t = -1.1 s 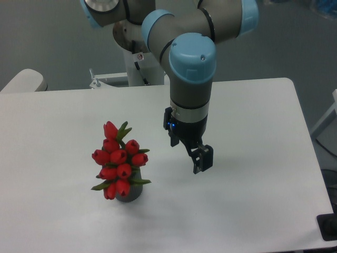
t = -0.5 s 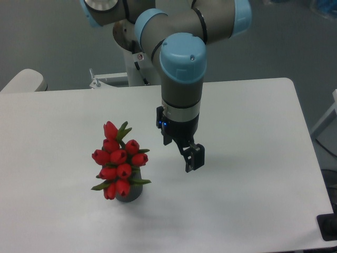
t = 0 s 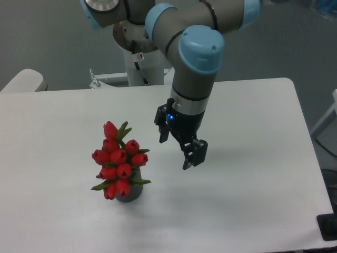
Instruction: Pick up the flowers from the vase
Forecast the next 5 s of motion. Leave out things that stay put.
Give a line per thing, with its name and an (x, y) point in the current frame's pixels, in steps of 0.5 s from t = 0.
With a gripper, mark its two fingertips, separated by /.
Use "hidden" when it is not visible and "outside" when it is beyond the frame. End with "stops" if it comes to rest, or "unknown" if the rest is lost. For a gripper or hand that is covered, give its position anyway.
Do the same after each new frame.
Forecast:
red tulip bouquet: (120, 163) (120, 163) (120, 163) (120, 163) (120, 163) (119, 163) (117, 163) (114, 161) (116, 160) (119, 151) (119, 134)
gripper: (187, 166)/(165, 142) (171, 168)/(147, 144) (157, 161)/(133, 137) (145, 164)/(122, 139) (140, 166)/(118, 141) (129, 172)/(109, 146) (124, 175)/(105, 148) (119, 171)/(110, 159) (121, 170)/(115, 162) (120, 163)/(113, 154) (117, 151)/(109, 142)

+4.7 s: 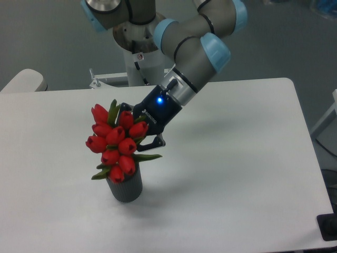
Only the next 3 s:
red tulip bouquet: (118, 145) (119, 125) (126, 109) (154, 107) (186, 112) (224, 137) (244, 151)
gripper: (120, 157)/(112, 149) (116, 145)/(108, 136) (125, 131)/(115, 123) (139, 120)/(129, 112) (184, 134)/(173, 127) (232, 157)/(220, 152) (246, 166)/(234, 161)

